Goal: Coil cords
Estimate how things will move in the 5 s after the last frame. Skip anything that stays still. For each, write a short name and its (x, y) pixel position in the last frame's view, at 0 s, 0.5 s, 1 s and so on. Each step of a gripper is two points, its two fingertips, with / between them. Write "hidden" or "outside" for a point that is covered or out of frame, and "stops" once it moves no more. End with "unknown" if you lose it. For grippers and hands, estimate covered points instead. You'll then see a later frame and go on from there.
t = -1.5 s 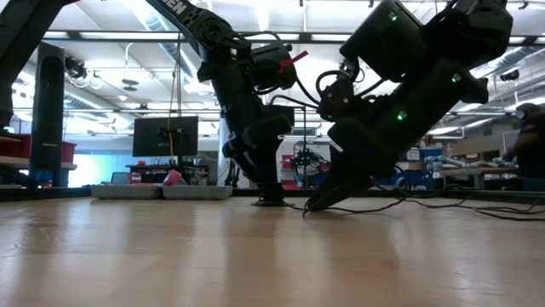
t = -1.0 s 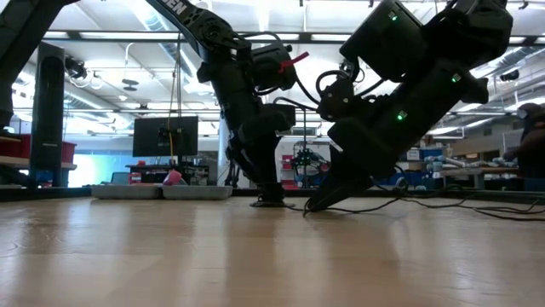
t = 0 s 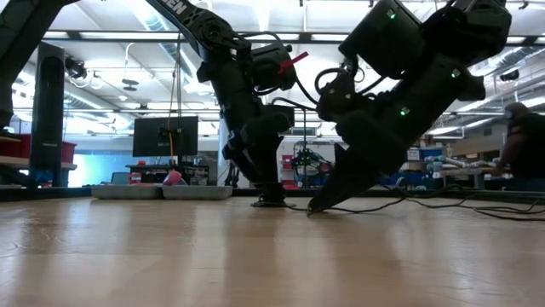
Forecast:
black spool: (272, 194) (282, 188) (292, 182) (271, 187) (266, 195) (270, 194) (270, 194) (261, 195) stops
black cord: (419, 205) (431, 207) (443, 210) (443, 210) (439, 207) (439, 206) (433, 206) (443, 209) (448, 206) (434, 203) (431, 207)
robot's left gripper: (263, 191)/(275, 190) (265, 189)/(277, 188) (272, 187)/(286, 184) (253, 185)/(266, 181) (247, 187)/(261, 183) (252, 185)/(266, 182) (252, 185)/(267, 182) (250, 185)/(265, 183) (248, 186)/(263, 184) stops
robot's right gripper: (320, 216)/(322, 215) (397, 200)/(397, 200) (499, 175)/(499, 175) (463, 169)/(463, 169) (386, 185)/(386, 185) (305, 187)/(308, 187) (308, 226)/(310, 223) (374, 214)/(374, 214) (444, 204)/(444, 204) (511, 184)/(511, 184) (497, 126)/(497, 126)

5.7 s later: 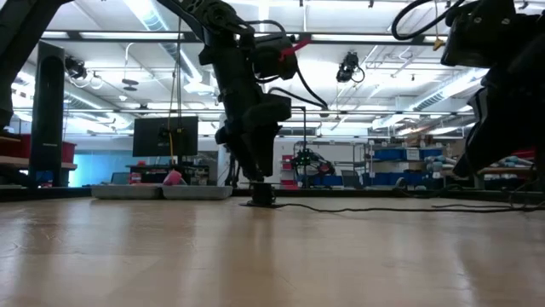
black spool: (262, 194) (262, 194) (260, 194) (262, 194) (262, 194) (261, 194) (268, 188) (259, 189) (247, 192) (239, 194) (238, 194)
black cord: (434, 208) (434, 208) (433, 208) (439, 213) (443, 206) (443, 206) (453, 198) (448, 198) (440, 200) (434, 203) (434, 205)
robot's left gripper: (255, 177)/(269, 176) (254, 178)/(268, 177) (247, 189)/(261, 190) (249, 189)/(263, 190) (249, 189)/(264, 190) (249, 189)/(263, 190) (247, 190)/(261, 190) (245, 191)/(259, 190) (245, 180)/(259, 179) (242, 181)/(256, 180) (232, 175)/(245, 179)
robot's right gripper: (458, 173)/(458, 173) (456, 172)/(456, 172) (448, 171)/(448, 171) (339, 147)/(344, 149) (283, 207)/(292, 203) (294, 218)/(295, 218) (412, 189)/(411, 189) (528, 174)/(528, 174) (517, 157)/(517, 157) (359, 135)/(360, 137) (301, 159)/(304, 159)

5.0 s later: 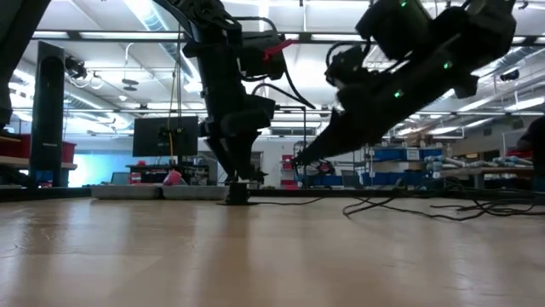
black spool: (238, 194) (242, 194) (252, 194) (254, 194) stops
black cord: (434, 206) (436, 205) (436, 205) (437, 204) (439, 204) (441, 206) (460, 204) (460, 203) (463, 201) (460, 202) (458, 203)
robot's left gripper: (233, 175)/(246, 179) (226, 185)/(238, 190) (238, 185)/(252, 186) stops
robot's right gripper: (303, 157)/(306, 157) (293, 173)/(298, 172) (294, 179)/(296, 176) (292, 216)/(293, 213) (322, 210)/(322, 210) (444, 213)/(444, 213) outside (440, 115)/(440, 115) (310, 157)/(312, 157) (283, 209)/(286, 206) (333, 211)/(333, 211)

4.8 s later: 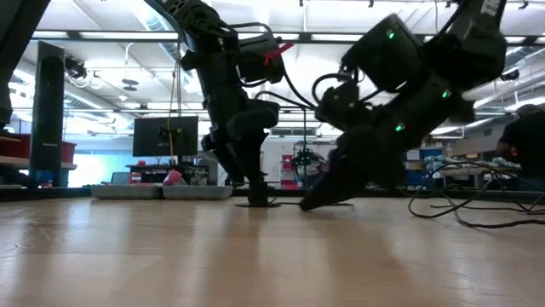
black spool: (258, 194) (257, 194) (258, 195) (268, 195) (273, 195) stops
black cord: (460, 202) (461, 205) (482, 209) (474, 205) (470, 203) stops
robot's left gripper: (242, 185)/(256, 185) (242, 185)/(256, 185) (240, 186)/(254, 186) (244, 182)/(258, 182) (268, 165)/(280, 162) (253, 119)/(258, 103) (216, 141)/(215, 125) (191, 117)/(180, 96) (190, 125)/(178, 104) (191, 108)/(173, 83) (190, 107)/(179, 82)
robot's right gripper: (302, 211)/(302, 211) (404, 200)/(404, 200) (486, 191)/(486, 191) (461, 169)/(460, 169) (390, 143)/(390, 144) (339, 119)/(344, 123) (349, 149)/(352, 148) (397, 150)/(396, 154) (435, 133)/(430, 140) (447, 108)/(438, 116) (451, 105)/(442, 115)

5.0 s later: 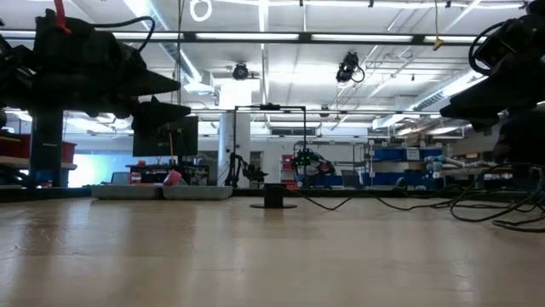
robot's left gripper: (190, 107)/(179, 82) (181, 100)/(171, 78) (161, 101)/(152, 81) (151, 93)/(136, 76) (151, 94)/(136, 78) (151, 93)/(137, 76) stops
robot's right gripper: (451, 105)/(442, 115) (456, 113)/(446, 122) (456, 113)/(446, 122) (457, 113)/(447, 122) (462, 99)/(450, 109) (456, 86)/(445, 95) (449, 71)/(437, 80) (451, 75)/(438, 82) (454, 80)/(439, 89) (457, 65)/(440, 76) (443, 83)/(430, 93)

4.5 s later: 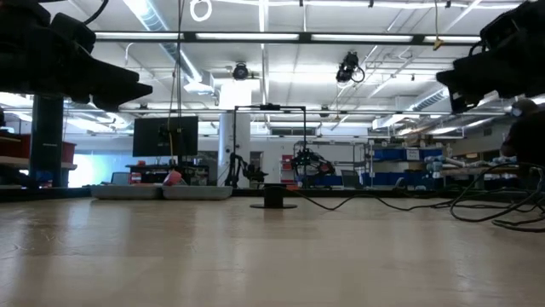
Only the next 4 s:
robot's right gripper: (457, 65)/(440, 76) (443, 83)/(430, 93) (440, 125)/(428, 131) (444, 146)/(433, 151) stops

